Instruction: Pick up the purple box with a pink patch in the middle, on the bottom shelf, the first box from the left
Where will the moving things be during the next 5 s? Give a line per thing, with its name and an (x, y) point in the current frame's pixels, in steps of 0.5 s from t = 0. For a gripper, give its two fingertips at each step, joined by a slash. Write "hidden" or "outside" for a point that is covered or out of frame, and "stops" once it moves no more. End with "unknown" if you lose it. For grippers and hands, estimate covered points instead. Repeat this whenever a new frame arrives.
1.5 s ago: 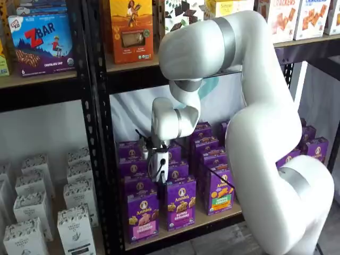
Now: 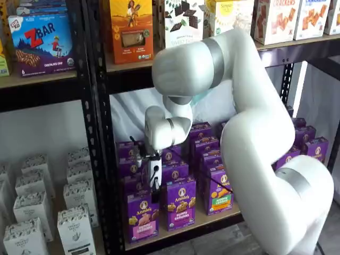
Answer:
purple box with pink patch: (143, 218) (143, 218) (143, 218) (143, 218) (143, 218) (143, 219) (143, 219) (144, 220) (147, 219) (152, 216) (157, 212)
white gripper with black fingers: (155, 202)/(152, 190) (153, 209)/(150, 196) (152, 214)/(149, 200) (151, 215)/(149, 201) (152, 215)/(149, 204) (152, 215)/(150, 207) (152, 214)/(151, 209) (153, 214)/(151, 209) (155, 212)/(154, 206) (162, 207)/(160, 202) (168, 203)/(166, 198)

